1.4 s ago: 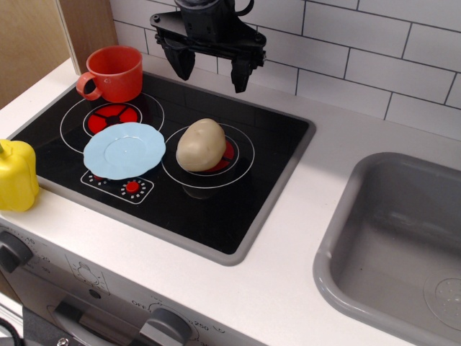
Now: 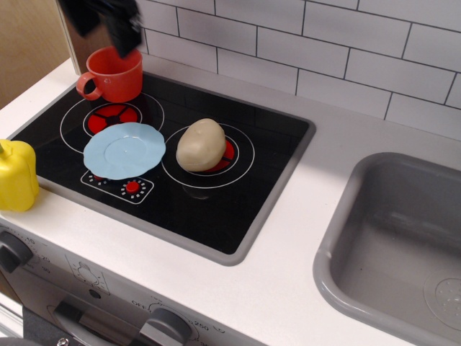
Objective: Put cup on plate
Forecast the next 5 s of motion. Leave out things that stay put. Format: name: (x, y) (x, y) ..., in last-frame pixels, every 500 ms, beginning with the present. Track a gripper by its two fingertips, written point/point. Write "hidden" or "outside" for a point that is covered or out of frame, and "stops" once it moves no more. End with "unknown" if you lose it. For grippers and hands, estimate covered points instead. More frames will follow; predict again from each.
red cup: (113, 74) (113, 74) (114, 74) (115, 74) (117, 74) (118, 69) (104, 45) (99, 82) (105, 99) (114, 111) (123, 123)
black gripper: (83, 35)/(124, 56) (52, 48)/(87, 70) (54, 65)/(89, 86) (66, 83)/(101, 103) (76, 95)/(103, 110) (80, 94)/(88, 99) (63, 68)/(69, 72) (57, 91)/(58, 96) (63, 102)/(62, 109) (72, 111)/(70, 118) (81, 120)/(78, 128)

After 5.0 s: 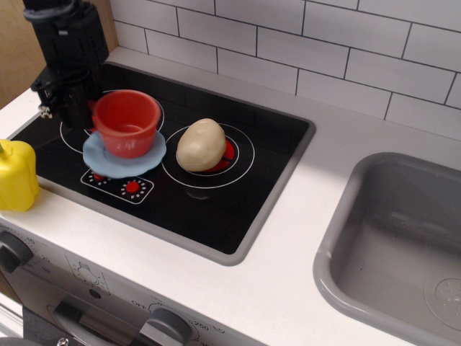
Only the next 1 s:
black gripper: (81, 120)/(78, 128) (82, 74)/(71, 94) (83, 47)/(67, 74)

